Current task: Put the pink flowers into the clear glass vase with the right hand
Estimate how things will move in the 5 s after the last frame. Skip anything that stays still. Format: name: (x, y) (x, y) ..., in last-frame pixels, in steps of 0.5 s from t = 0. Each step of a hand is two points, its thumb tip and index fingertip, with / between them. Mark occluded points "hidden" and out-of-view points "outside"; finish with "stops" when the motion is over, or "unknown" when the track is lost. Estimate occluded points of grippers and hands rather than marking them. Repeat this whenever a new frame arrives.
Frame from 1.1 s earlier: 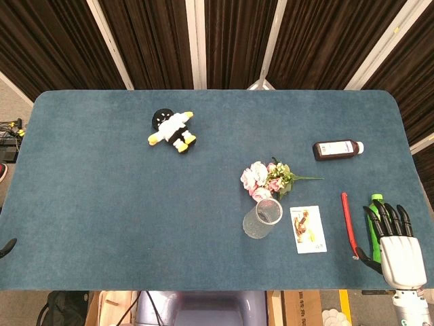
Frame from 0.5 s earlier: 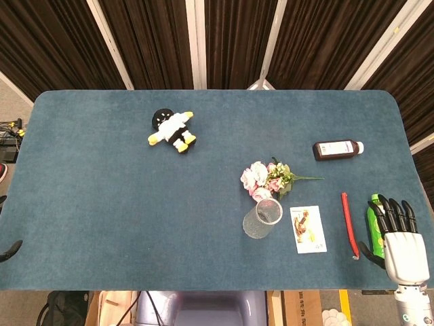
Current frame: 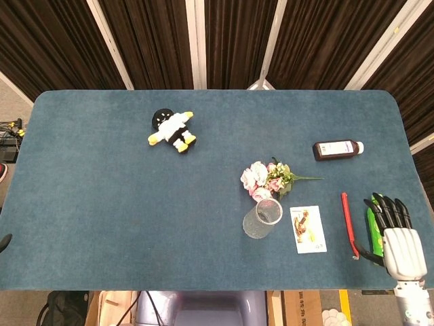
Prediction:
pink flower bouquet: (269, 180) (269, 180) (269, 180) (269, 180) (269, 180) (269, 181) (270, 178) (276, 153) (302, 127) (309, 137) (290, 150)
left robot hand: (12, 234)/(0, 197) (12, 232)/(0, 196) (9, 232)/(0, 196) (11, 231)/(0, 196) (16, 230)/(0, 195) (17, 230)/(0, 195) (17, 231)/(0, 196) (15, 230)/(0, 196) (12, 229)/(0, 195) (3, 227)/(0, 194) outside
right robot hand: (354, 242)/(364, 200) (332, 213)/(333, 168) (305, 201)/(301, 160) (286, 201)/(279, 163) (274, 195)/(265, 163) (273, 194)/(266, 166) (273, 188)/(269, 164) (278, 167)/(279, 145) (303, 148)/(306, 135) (310, 168)/(311, 146) (294, 179)/(295, 159)

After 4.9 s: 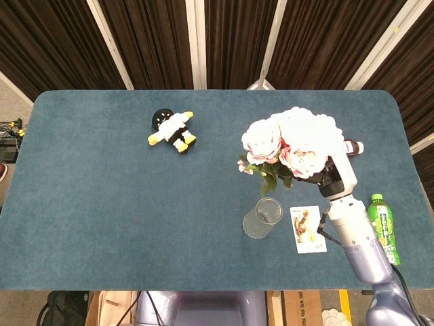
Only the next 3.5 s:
pink flower bouquet: (290, 147) (290, 162) (294, 179) (283, 199) (272, 211) stops
right robot hand: (294, 177)/(295, 156) (294, 190)/(293, 168) (297, 203)/(295, 181) (285, 217)/(279, 192) (283, 226)/(270, 186) (309, 230)/(302, 173) (364, 220)/(372, 175) (369, 242)/(376, 199)

